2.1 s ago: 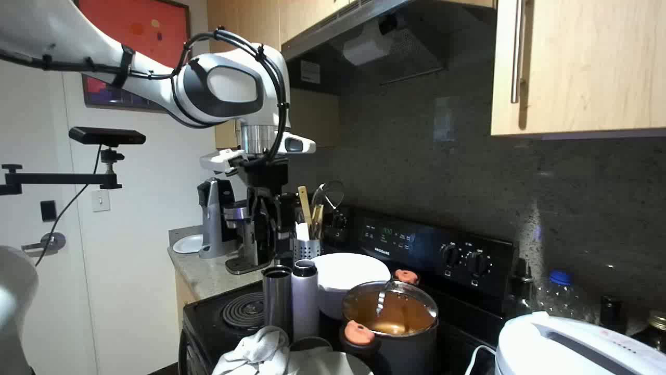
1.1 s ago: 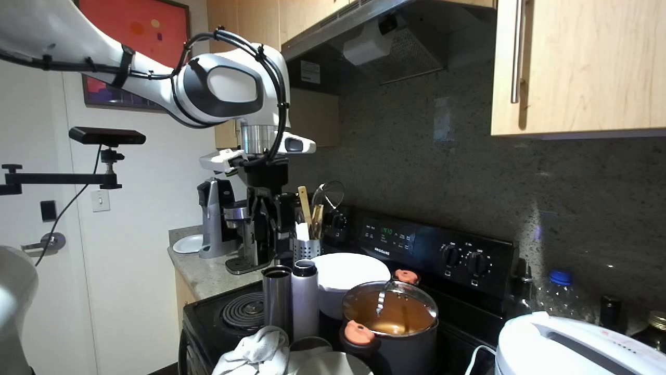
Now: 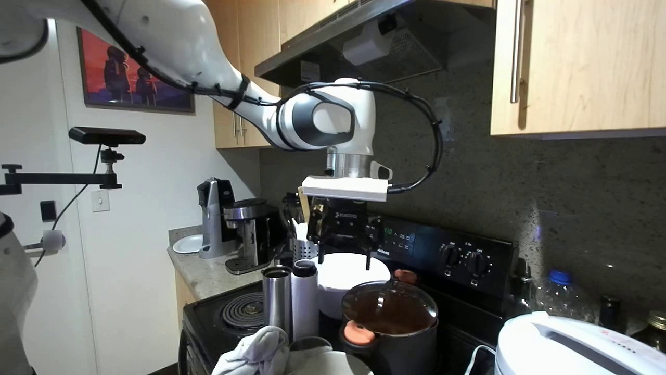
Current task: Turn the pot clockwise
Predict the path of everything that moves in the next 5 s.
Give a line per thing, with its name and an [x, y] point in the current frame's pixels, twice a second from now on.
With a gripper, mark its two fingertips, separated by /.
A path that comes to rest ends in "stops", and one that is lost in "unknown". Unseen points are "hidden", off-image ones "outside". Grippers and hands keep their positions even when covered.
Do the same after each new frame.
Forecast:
gripper: [367, 267]/[324, 262] [391, 296]/[347, 293] [390, 314]/[348, 312] [386, 320]/[345, 319] [382, 332]/[342, 330] [370, 335]/[353, 335] [366, 334]/[358, 333] stops

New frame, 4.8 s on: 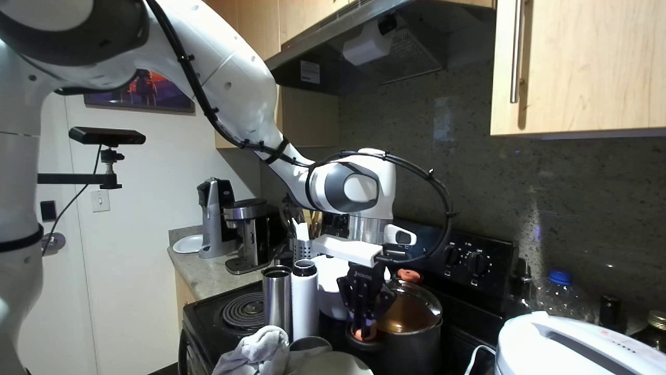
gripper: [366, 334]/[359, 331] [362, 332]/[356, 328] [356, 327]/[352, 324] [353, 325]/[351, 321] [352, 324]/[351, 320] [356, 324]/[353, 315] [364, 313]/[354, 296] [375, 291]/[356, 277] [381, 263]/[356, 254] [390, 256]/[361, 250] [413, 259]/[381, 256]

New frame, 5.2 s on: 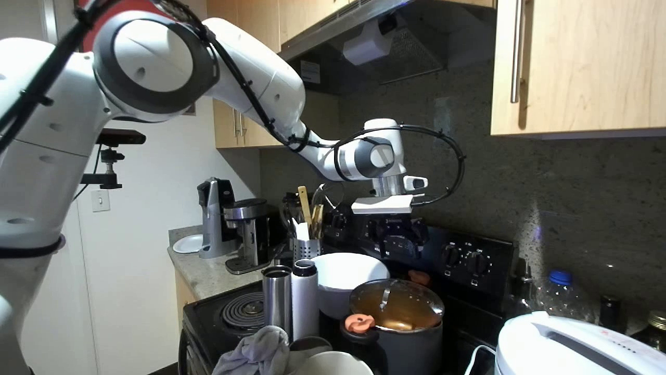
gripper: [418, 258]/[385, 256] [425, 265]/[393, 265] [434, 269]/[403, 269] [431, 271]/[412, 271] [423, 272]/[423, 272] [427, 275]/[421, 275] [442, 271]/[417, 271] [439, 277]/[420, 277] [435, 279]/[424, 278] [434, 280]/[427, 280] [437, 284]/[431, 283]

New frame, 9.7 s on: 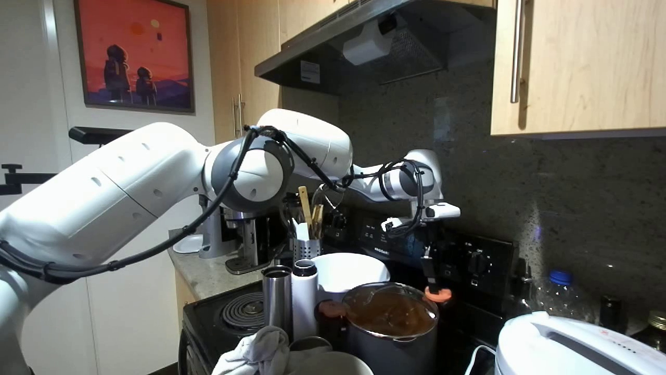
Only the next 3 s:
gripper: [434, 291]/[435, 289] [436, 296]/[439, 290] [440, 294]/[444, 286] [440, 273]/[440, 266] [434, 246]/[428, 240] [415, 233]/[401, 231] [383, 230]/[366, 229]

